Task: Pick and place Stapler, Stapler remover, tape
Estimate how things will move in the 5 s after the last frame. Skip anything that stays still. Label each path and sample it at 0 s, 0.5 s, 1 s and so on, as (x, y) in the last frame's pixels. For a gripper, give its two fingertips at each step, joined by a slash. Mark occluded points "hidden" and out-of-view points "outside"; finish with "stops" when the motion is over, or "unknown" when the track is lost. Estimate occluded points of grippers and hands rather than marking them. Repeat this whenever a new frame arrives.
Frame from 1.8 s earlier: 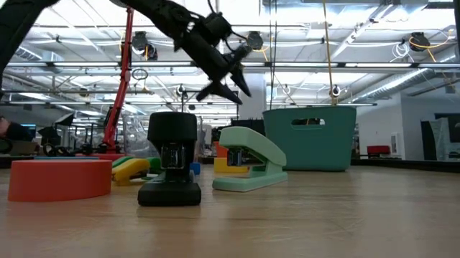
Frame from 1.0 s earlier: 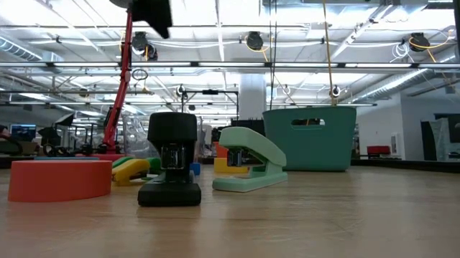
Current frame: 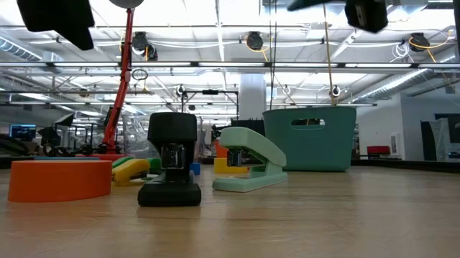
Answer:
blue tape roll: (67, 172) (67, 172) (67, 172) (67, 172) (67, 172) (67, 172) (67, 172) (67, 171) (70, 169) (73, 140) (197, 55)
robot's left gripper: (90, 48)/(89, 27) (152, 48)/(155, 26) (211, 23)/outside (251, 49)/(265, 37) (151, 94)/(162, 96) (67, 125)/(81, 130) (85, 133)/(101, 137) (66, 155)/(81, 161) (73, 165)/(80, 168) (80, 138)/(83, 138) (224, 10)/(227, 7)
robot's right gripper: (284, 5)/(289, 14) (342, 8)/(348, 24) outside outside outside outside outside outside outside outside outside

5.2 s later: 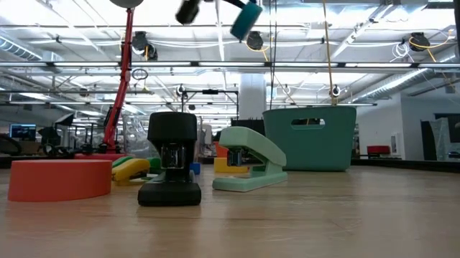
blue tape roll: (247, 21) (266, 48) (285, 76) (296, 92) hidden hidden hidden hidden hidden hidden hidden
robot's left gripper: (253, 6)/(255, 2) (289, 28)/(291, 25) (303, 65)/(304, 63) (288, 48)/(289, 46) outside outside outside outside outside outside outside

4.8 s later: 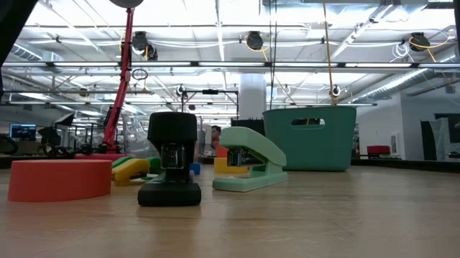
robot's right gripper: outside outside (303, 52)/(305, 54) (309, 129)/(311, 129) (325, 133)/(327, 133) (325, 133)/(328, 133) (330, 148)/(336, 148) (319, 148)/(328, 148) (313, 144)/(323, 146) (285, 72)/(293, 79) outside

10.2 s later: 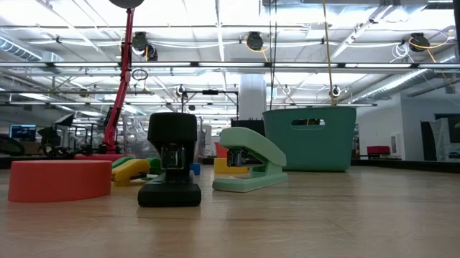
robot's left gripper: outside outside outside outside outside outside (122, 27)/(129, 21) (111, 58)/(121, 50) (91, 88)/(102, 76) (96, 72)/(107, 50) (4, 74)/(2, 44)
robot's right gripper: outside outside outside outside outside outside/(328, 11) (327, 50)/(334, 61) (359, 84)/(364, 99) (396, 103)/(396, 120) (358, 57)/(356, 80) (339, 8)/(334, 34)

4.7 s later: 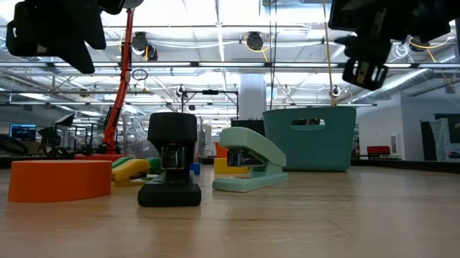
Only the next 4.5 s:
robot's left gripper: (93, 73)/(103, 50) outside outside outside outside outside outside outside (111, 2)/outside (226, 3)/outside
robot's right gripper: (343, 16)/(338, 42) (338, 8)/(333, 34) (334, 11)/(329, 37) (334, 11)/(329, 36) (334, 11)/(329, 36) (333, 11)/(329, 36) (333, 10)/(329, 36) (330, 11)/(326, 36) (321, 12)/(317, 36) outside

